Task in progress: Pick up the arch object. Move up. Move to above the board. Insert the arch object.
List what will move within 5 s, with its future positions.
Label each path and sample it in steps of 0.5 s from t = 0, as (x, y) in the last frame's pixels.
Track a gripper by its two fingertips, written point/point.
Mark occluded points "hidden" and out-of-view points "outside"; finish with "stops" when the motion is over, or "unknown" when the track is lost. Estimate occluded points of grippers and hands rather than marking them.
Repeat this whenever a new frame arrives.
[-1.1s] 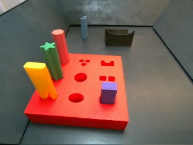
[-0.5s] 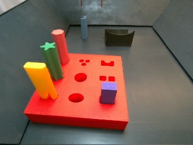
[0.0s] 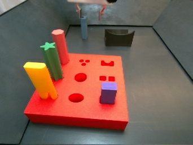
blue arch peg: (84, 28) (84, 28) (88, 27) (88, 28) (88, 23) (88, 11) (89, 2) hidden hidden hidden hidden
gripper: (100, 20)/(82, 19) (98, 27)/(81, 25) (93, 25)/(86, 25) (94, 26)/(87, 26) (94, 21)/(86, 21) (95, 9)/(86, 8) outside outside outside outside outside

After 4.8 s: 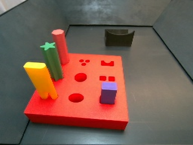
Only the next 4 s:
blue arch peg: hidden hidden hidden hidden (103, 6) (101, 20) (100, 34) (105, 45) (105, 49)
gripper: outside outside outside outside outside (112, 18)/(101, 14) (108, 34)/(101, 29) (110, 47)/(107, 41) (112, 52)/(109, 45)

